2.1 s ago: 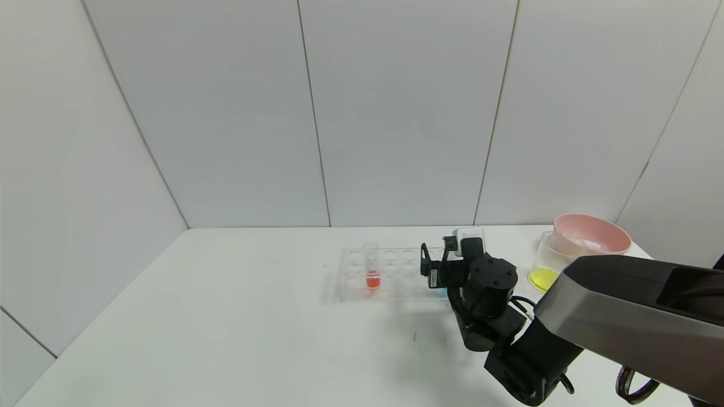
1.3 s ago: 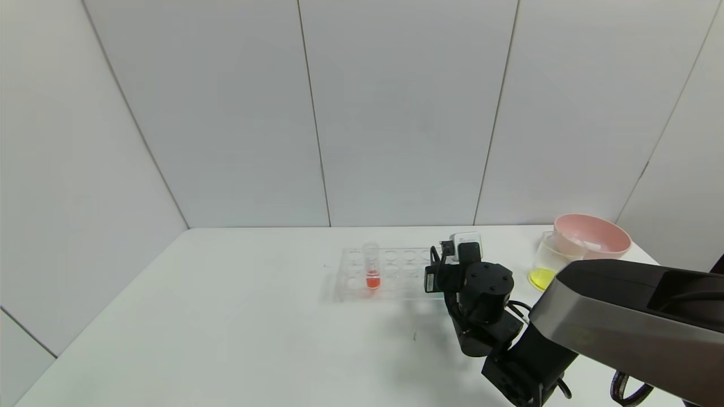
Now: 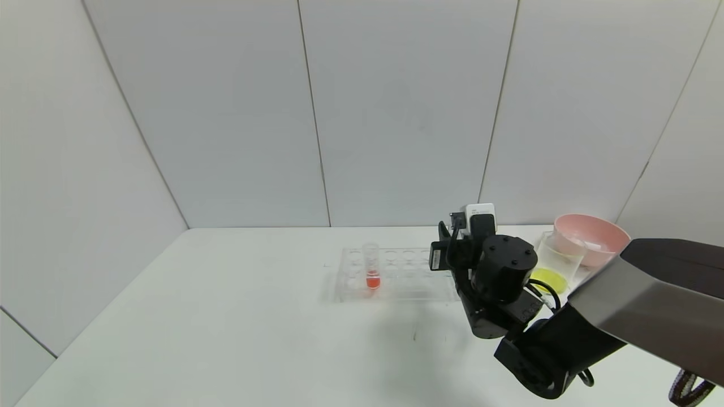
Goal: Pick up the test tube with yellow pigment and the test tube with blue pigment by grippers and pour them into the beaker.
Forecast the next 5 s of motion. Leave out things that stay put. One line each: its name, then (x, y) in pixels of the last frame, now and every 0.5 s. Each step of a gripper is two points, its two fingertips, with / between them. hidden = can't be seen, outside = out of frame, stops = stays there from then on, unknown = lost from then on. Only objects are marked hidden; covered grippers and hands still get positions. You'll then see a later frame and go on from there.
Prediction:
test tube with blue pigment: hidden hidden hidden (477, 242) (546, 246) (624, 239) (647, 234) (644, 229) (636, 223) (620, 224) (624, 225)
robot's right gripper: (444, 225)/(459, 224) (446, 216)/(462, 215) (444, 217)/(460, 216) (459, 220)/(474, 216) (522, 233)/(531, 227) (605, 226)/(611, 221) (627, 220)/(633, 215) (623, 215)/(626, 209) (608, 216)/(612, 210) (591, 221)/(596, 213) (595, 226)/(600, 217)

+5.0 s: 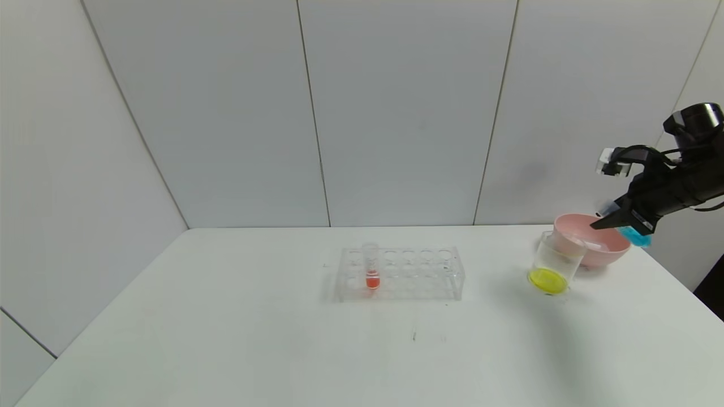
test tube with blue pigment: (624, 225) (630, 229) (629, 234) (627, 237) (627, 236) (625, 234) (622, 234) (620, 233) (618, 228) (594, 215) (581, 180)
robot's right gripper: (595, 226)/(600, 217) (604, 236)/(607, 225) (603, 243)/(606, 231) (599, 247)/(601, 234) (602, 247)/(604, 234) (600, 245)/(602, 232) (601, 245)/(602, 232) (599, 245)/(598, 230) (596, 242)/(595, 228) (565, 220)/(570, 210) (559, 165)/(570, 160)

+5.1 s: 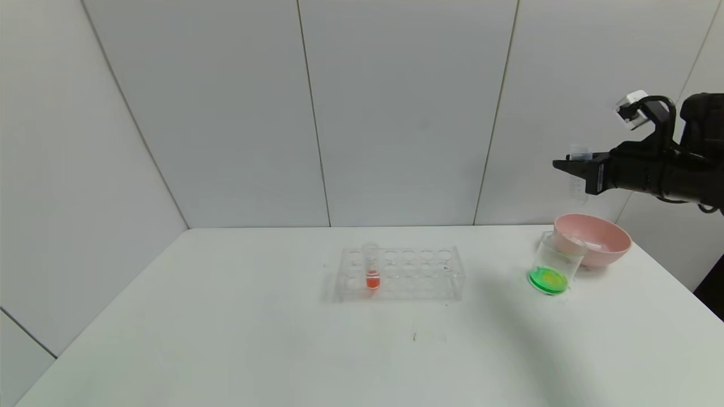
test tube with blue pigment: (579, 175) (605, 211) (625, 219) (622, 206) (604, 210) (592, 220) (580, 226) (572, 231) stops
robot's right gripper: (560, 165)/(571, 160) (584, 189)/(597, 187) (614, 209)/(628, 208) (611, 188)/(624, 188) (594, 193)/(607, 194) (581, 195)/(607, 197) (544, 181)/(578, 183) (537, 162)/(579, 161) (636, 138)/(695, 137) outside outside

